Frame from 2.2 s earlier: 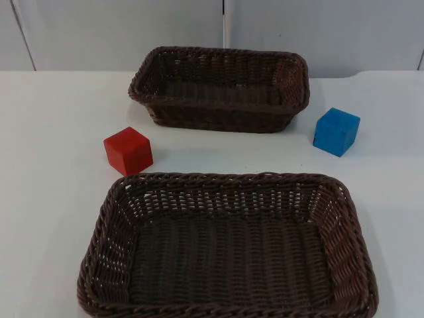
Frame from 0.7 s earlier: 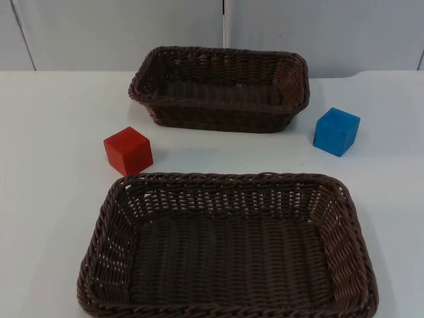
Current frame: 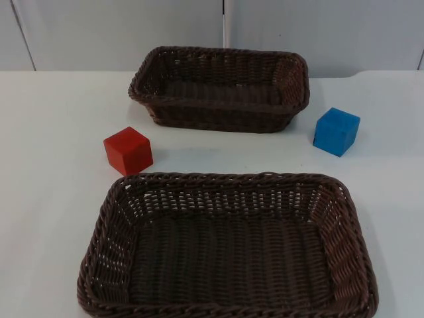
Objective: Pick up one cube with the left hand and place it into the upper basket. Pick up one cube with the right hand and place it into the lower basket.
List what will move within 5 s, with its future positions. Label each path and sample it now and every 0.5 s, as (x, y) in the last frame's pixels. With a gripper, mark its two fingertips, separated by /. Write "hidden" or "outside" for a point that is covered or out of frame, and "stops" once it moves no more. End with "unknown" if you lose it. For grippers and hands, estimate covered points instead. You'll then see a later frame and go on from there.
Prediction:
red cube: (129, 151) (129, 151) (129, 151) (129, 151) (129, 151) (129, 151) (129, 151) (129, 152) (128, 124) (127, 53) (125, 27)
robot's left gripper: outside outside/(18, 57) (15, 42)/(81, 41) (71, 67)/(128, 70) (98, 115)/(146, 118) (100, 137)/(146, 143) (100, 150)/(145, 158) (103, 154)/(146, 164) (115, 161)/(140, 166) (111, 64)/(139, 68) (108, 35)/(137, 38)

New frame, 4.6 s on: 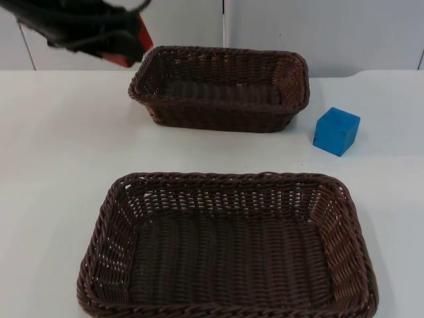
red cube: (127, 39) (125, 25) (127, 21) (141, 25) (188, 38) (210, 51) (210, 62) (212, 74) (213, 82) stops
robot's left gripper: (109, 50)/(138, 53) (108, 35)/(137, 38) (110, 35)/(139, 37) (121, 46)/(149, 46) (174, 44)/(199, 43) (202, 61)/(224, 62) (196, 70)/(218, 71) (197, 83)/(219, 84) (199, 64)/(227, 64) outside outside

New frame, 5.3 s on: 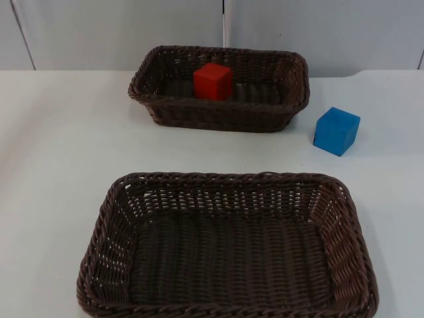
robot's left gripper: outside outside outside outside outside outside outside outside outside/(3, 10) outside/(6, 15) outside/(11, 24)

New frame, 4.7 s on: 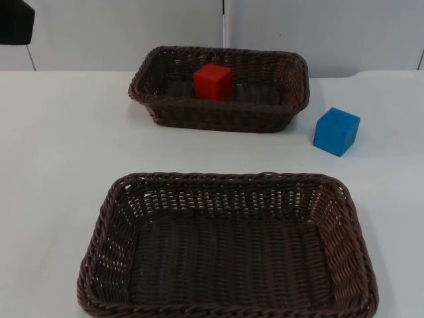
blue cube: (337, 132) (337, 132) (337, 132) (337, 132) (337, 132) (337, 132) (337, 132) (337, 132) (335, 132) (333, 133) (348, 105)
robot's left gripper: outside/(10, 21) outside/(11, 24) outside/(10, 25) outside/(9, 24) outside/(8, 21) outside/(6, 22) outside/(5, 22) outside/(5, 23) stops
robot's right gripper: outside outside outside outside outside outside (380, 116)/(411, 95) (323, 134)/(351, 112) (317, 154)/(345, 131) (322, 149)/(341, 134) (335, 115)/(349, 101)

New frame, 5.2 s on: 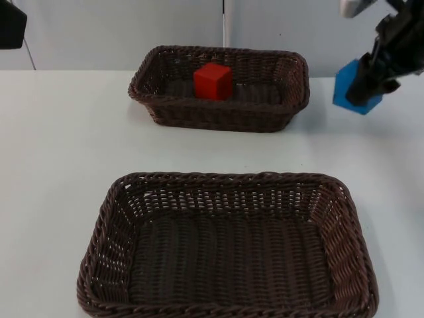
blue cube: (359, 86) (386, 48) (395, 49) (404, 51) (370, 68) (307, 97) (254, 131) (239, 180) (234, 229) (235, 241) (238, 250)
robot's right gripper: (353, 100)/(368, 87) (378, 62)/(398, 50) (402, 49)/outside (411, 65)/outside (363, 74)/(386, 62) (296, 104)/(314, 84) (248, 152)/(265, 127) (235, 199)/(251, 173) (233, 244)/(248, 219) (233, 256)/(249, 230) (230, 256)/(250, 222)

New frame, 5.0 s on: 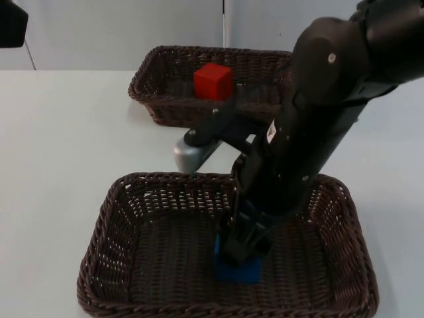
robot's left gripper: outside/(3, 24) outside/(3, 23) outside/(3, 23) outside outside outside outside outside outside outside outside
robot's right gripper: (230, 256)/(250, 222) (227, 147)/(252, 112) (250, 46)/(281, 13) (297, 40)/(324, 4) (375, 67)/(402, 23) outside outside outside outside outside outside

